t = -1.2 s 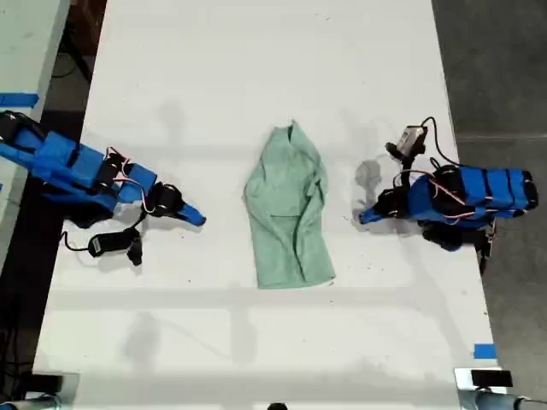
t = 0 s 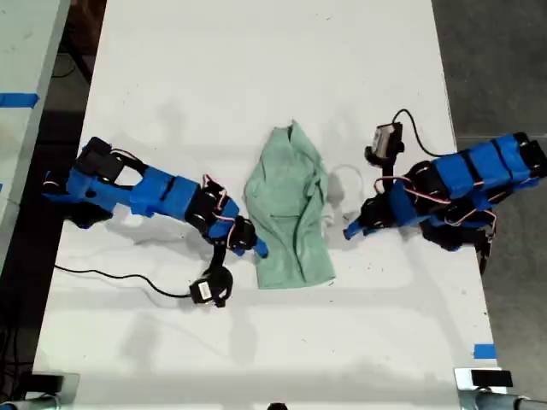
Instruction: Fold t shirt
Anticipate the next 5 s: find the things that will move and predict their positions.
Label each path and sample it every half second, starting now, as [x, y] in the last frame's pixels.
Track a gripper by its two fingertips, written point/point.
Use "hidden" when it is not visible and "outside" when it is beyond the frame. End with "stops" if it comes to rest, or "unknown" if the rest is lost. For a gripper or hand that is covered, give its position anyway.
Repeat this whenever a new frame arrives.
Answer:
green t-shirt: [288, 210] [288, 210] [288, 210] [288, 210] [287, 210] [285, 211] [284, 211] [281, 213] [282, 190] [287, 167] [289, 167]
robot's left gripper: [248, 255]/[261, 257] [257, 266]/[271, 267] [264, 270]/[275, 271] [266, 289]/[276, 291] [254, 285]/[255, 285] [250, 289]/[263, 291] [263, 277]/[270, 278] [252, 283]/[253, 283] [258, 192]/[258, 192] [243, 132]/[260, 128] [207, 133]/[207, 133]
robot's right gripper: [359, 230]/[369, 231] [340, 241]/[355, 240] [337, 245]/[353, 243] [328, 262]/[343, 259] [305, 270]/[306, 270] [304, 271]/[305, 270] [304, 271]/[305, 270] [298, 272]/[299, 271] [291, 176]/[292, 176] [338, 129]/[359, 131] [366, 139]/[368, 140]

